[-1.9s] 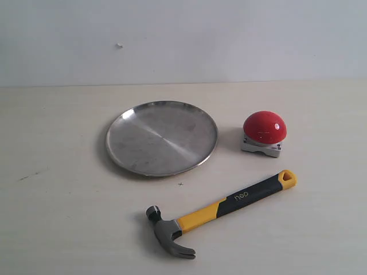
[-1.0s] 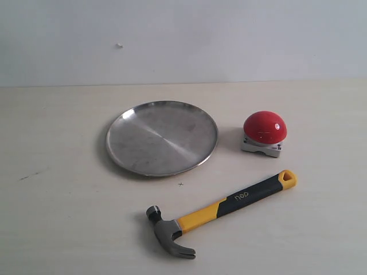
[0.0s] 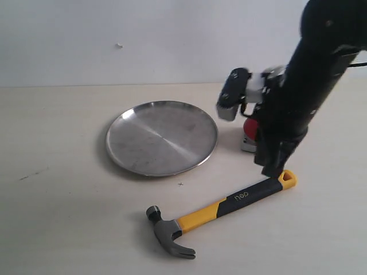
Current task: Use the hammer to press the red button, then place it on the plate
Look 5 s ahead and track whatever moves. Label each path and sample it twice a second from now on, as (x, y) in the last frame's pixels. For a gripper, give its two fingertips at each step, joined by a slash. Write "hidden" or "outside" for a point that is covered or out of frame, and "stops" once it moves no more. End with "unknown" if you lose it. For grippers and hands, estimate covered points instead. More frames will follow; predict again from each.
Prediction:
yellow and black claw hammer: (217, 210) (217, 210) (217, 210) (217, 210) (216, 210) (216, 209) (225, 213) (226, 206) (177, 198) (173, 188) (173, 182)
robot's right gripper: (263, 160)/(265, 155) (203, 184)/(200, 177) (202, 188)/(202, 187) (206, 216)/(198, 195) (198, 229)/(190, 201) (195, 234)/(188, 206) (195, 232)/(191, 215) (191, 225)/(192, 208) (141, 165)/(156, 154) (139, 139)/(156, 134) (145, 138)/(162, 135)

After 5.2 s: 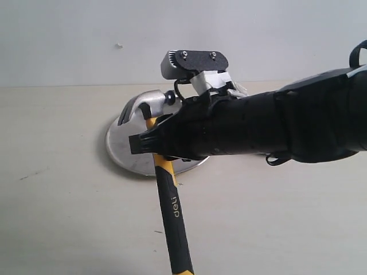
yellow and black claw hammer: (166, 184) (163, 167) (135, 128) (126, 149) (122, 149) (121, 150) (120, 153) (124, 149) (125, 149) (126, 151) (128, 152)
robot's left gripper: outside outside outside outside outside outside outside outside (46, 150)/(60, 173) (97, 164)/(112, 192) (103, 173)/(119, 199)
robot's right gripper: (141, 140)/(159, 137) (155, 114)/(173, 117) (145, 75)/(159, 84) (150, 98)/(158, 109) (147, 97)/(155, 109) (146, 99)/(154, 111) (145, 101)/(153, 113) (150, 99)/(158, 110) (149, 99)/(158, 111) (150, 100)/(158, 111) (154, 105)/(162, 116)

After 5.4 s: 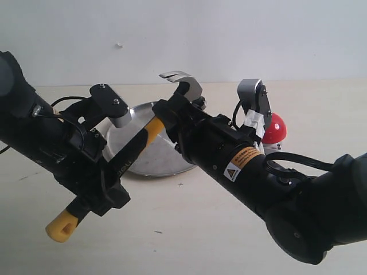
yellow and black claw hammer: (130, 153) (128, 147) (125, 127) (122, 115) (117, 121) (117, 119) (119, 116) (124, 110) (128, 102) (131, 95) (136, 94)
robot's left gripper: (111, 178)/(126, 205) (111, 183)/(120, 199) (108, 168)/(115, 180) (105, 142)/(112, 154) (103, 142)/(110, 154) (103, 140)/(111, 152) (104, 138)/(112, 149) (114, 136)/(124, 145) (120, 127)/(130, 136) (123, 120)/(134, 128) (131, 118)/(142, 125)
robot's right gripper: (155, 104)/(163, 116) (156, 104)/(164, 116) (159, 96)/(166, 108) (164, 78)/(169, 93) (156, 83)/(170, 109) (165, 102)/(177, 126) (195, 163)/(196, 163) (296, 212)/(296, 212) (321, 230)/(321, 230) (323, 231)/(323, 230) outside

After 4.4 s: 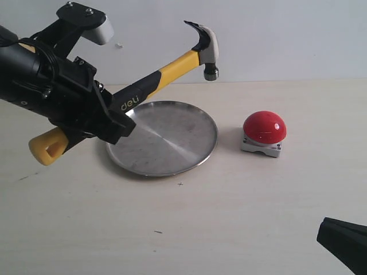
yellow and black claw hammer: (130, 96) (135, 94) (140, 92) (146, 89) (144, 98) (156, 110) (190, 127) (222, 137) (242, 126) (244, 134) (251, 132)
robot's left gripper: (122, 122)/(132, 130) (128, 116)/(139, 123) (135, 118)/(146, 125) (141, 117)/(153, 123) (164, 148)/(174, 156) (96, 103)/(110, 110) (190, 120)/(205, 126) (210, 160)/(225, 166) (247, 149)/(263, 156) (225, 163)/(239, 169) (240, 145)/(255, 151)
robot's right gripper: (320, 233)/(320, 232) outside outside stops

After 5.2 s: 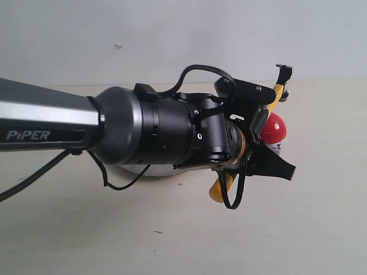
yellow and black claw hammer: (253, 132) (243, 129) (244, 95) (256, 62) (256, 125) (251, 134) (238, 127) (232, 106) (233, 94) (177, 78) (142, 97)
red dome button on grey base: (264, 133) (264, 133) (264, 133) (264, 133) (264, 133) (264, 133) (264, 133) (266, 132) (272, 130) stops
robot's left gripper: (241, 150)/(256, 156) (231, 148)/(245, 153) (229, 118)/(244, 124) (242, 85)/(259, 91) (237, 152)/(251, 159) (235, 152)/(250, 159) (224, 157)/(238, 163) (229, 121)/(244, 126) (218, 152)/(231, 158) (155, 129)/(167, 126) (154, 121)/(161, 116)

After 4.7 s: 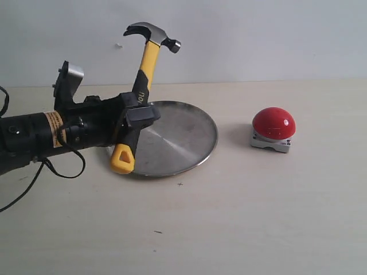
yellow and black claw hammer: (140, 95) (143, 99) (147, 105) (151, 111) (156, 117) (161, 123) (164, 125) (165, 125) (166, 128) stops
robot's left gripper: (153, 117)/(160, 111) (153, 121)/(160, 116) (164, 124)/(171, 118) (161, 127)/(169, 120) (170, 127)/(178, 121) (167, 134)/(176, 129) (169, 143)/(178, 138) (170, 141)/(181, 134) (167, 142)/(184, 131) (156, 129)/(174, 118) (134, 101)/(135, 101)

